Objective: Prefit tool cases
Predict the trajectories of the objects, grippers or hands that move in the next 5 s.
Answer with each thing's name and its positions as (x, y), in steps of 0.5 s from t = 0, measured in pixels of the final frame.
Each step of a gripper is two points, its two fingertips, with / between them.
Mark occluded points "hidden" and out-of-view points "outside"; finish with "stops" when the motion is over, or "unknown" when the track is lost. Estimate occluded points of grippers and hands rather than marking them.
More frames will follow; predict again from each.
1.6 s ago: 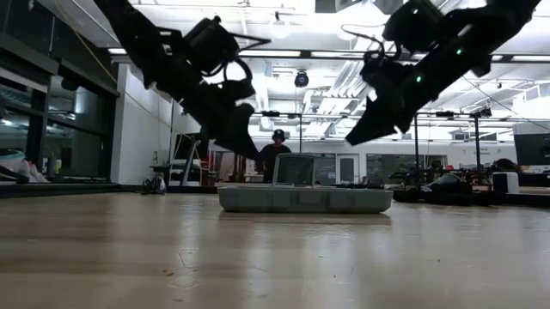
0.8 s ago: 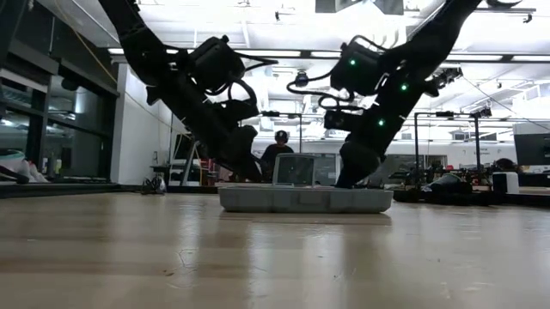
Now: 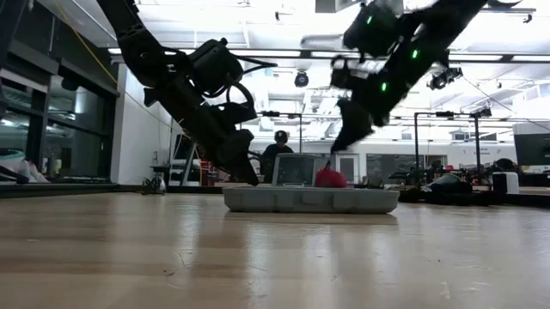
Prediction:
red tape measure: (331, 182) (353, 182) (375, 182) (389, 183) (391, 184) (393, 186) (395, 187) (397, 187) (397, 187) (394, 187) (392, 186)
robot's right gripper: (334, 148)/(334, 148) (365, 119)/(365, 119) (393, 167)/(393, 167) (398, 169)/(398, 169) (411, 176)/(411, 176) (428, 179)/(428, 179) (439, 178)/(439, 178) (419, 161)/(424, 159) (417, 160)/(418, 160) (395, 164)/(395, 164) (391, 184)/(391, 184)

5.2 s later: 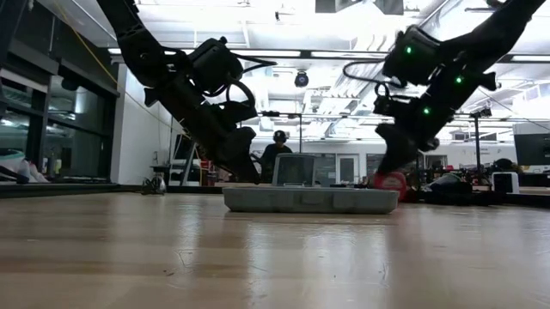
red tape measure: (389, 186) (378, 185) (376, 185) (378, 185) hidden hidden hidden hidden hidden hidden hidden
robot's left gripper: (255, 179)/(261, 180) (255, 179)/(261, 180) (255, 179)/(261, 180) (255, 179)/(261, 180) (255, 179)/(261, 180) (264, 171)/(268, 173) (287, 149)/(288, 149) (265, 166)/(264, 165) (256, 170)/(256, 171) (253, 195)/(251, 198) (241, 202)/(241, 202)
robot's right gripper: (379, 174)/(379, 174) (384, 169)/(384, 169) (374, 165)/(374, 165) (379, 170)/(379, 170) (407, 196)/(407, 196) (382, 180)/(382, 180) (379, 168)/(379, 168) stops

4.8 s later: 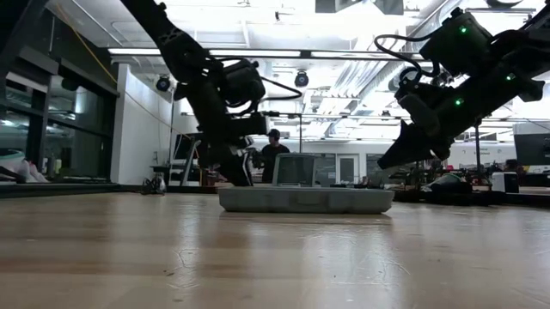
grey plastic tool case: (306, 199) (304, 199) (302, 198) (301, 198) (288, 198) (276, 194) (272, 193) stops
black tape roll: hidden hidden hidden hidden hidden (213, 181) (206, 180) (194, 177) (188, 181) (182, 187) (177, 193)
robot's left gripper: (245, 199)/(244, 201) (246, 187)/(246, 187) (248, 162)/(248, 162) (246, 190)/(244, 194) (216, 203)/(216, 204) (217, 189)/(217, 189) (227, 165)/(227, 165) (203, 174)/(203, 174) (178, 189)/(178, 189) (180, 187)/(181, 189) (195, 183)/(196, 185)

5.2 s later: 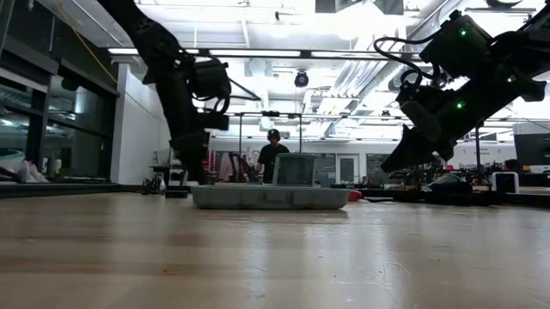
robot's left gripper: (205, 179)/(206, 181) (236, 167)/(236, 168) (230, 189)/(230, 192) (227, 195)/(227, 196) (233, 182)/(233, 182) (242, 177)/(242, 177) (228, 182)/(228, 182) (226, 182)/(226, 182) (228, 178)/(228, 181) (218, 193)/(216, 197) (214, 204)/(214, 205)
robot's right gripper: (383, 168)/(383, 168) (383, 168)/(383, 168) (383, 168)/(383, 168) (383, 168)/(383, 168) (382, 167)/(382, 167) (332, 135)/(332, 135) (284, 186)/(284, 186) (291, 190)/(291, 190) (288, 205)/(288, 205) stops

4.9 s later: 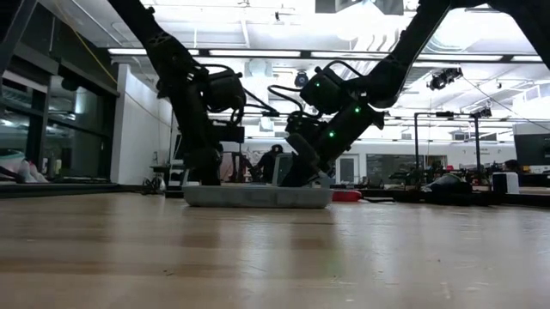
red and black pliers: hidden hidden (257, 163) (234, 159) (174, 140) (129, 173) (112, 191) (107, 192) stops
robot's left gripper: (215, 204)/(214, 206) (226, 185)/(226, 186) (237, 152)/(237, 152) (208, 149)/(208, 150) (139, 120)/(139, 120) (96, 155)/(96, 156) (94, 156)/(96, 158) (95, 155)/(97, 157) (95, 155)/(98, 157) (215, 128)/(218, 126) (241, 179)/(240, 180)
robot's right gripper: (288, 206)/(288, 206) (288, 187)/(288, 187) (291, 181)/(291, 181) (298, 181)/(298, 181) (300, 171)/(300, 171) (303, 174)/(303, 174) (301, 158)/(301, 158) (322, 105)/(322, 105) (366, 95)/(366, 95) (346, 108)/(346, 108) (357, 143)/(357, 143)

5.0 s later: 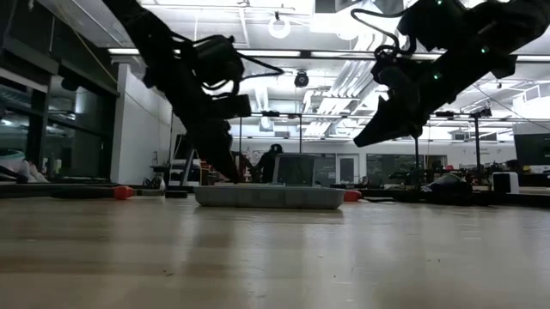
grey plastic tool case: (269, 197) (269, 197) (266, 196) (264, 196) (268, 196) (280, 196) (300, 196) (313, 197) (318, 197) stops
red tape measure: (346, 196) (346, 196) (346, 196) (350, 196) (360, 196) (370, 196) hidden hidden hidden hidden hidden
robot's left gripper: (241, 179)/(240, 180) (248, 169)/(248, 170) (239, 174)/(238, 175) (233, 177)/(231, 178) (232, 194)/(224, 204) (237, 199)/(234, 210) (255, 205)/(253, 211) (263, 190)/(263, 190) (253, 181)/(253, 181) (229, 209)/(229, 209) (213, 212)/(213, 212)
robot's right gripper: (357, 143)/(357, 143) (346, 146)/(346, 146) (322, 188)/(322, 188) (324, 203)/(324, 203) (323, 204)/(323, 204) (323, 205)/(323, 205) (325, 207)/(325, 207) (324, 206)/(324, 206) (334, 213)/(334, 213) (333, 213)/(333, 213) (334, 205)/(334, 205)

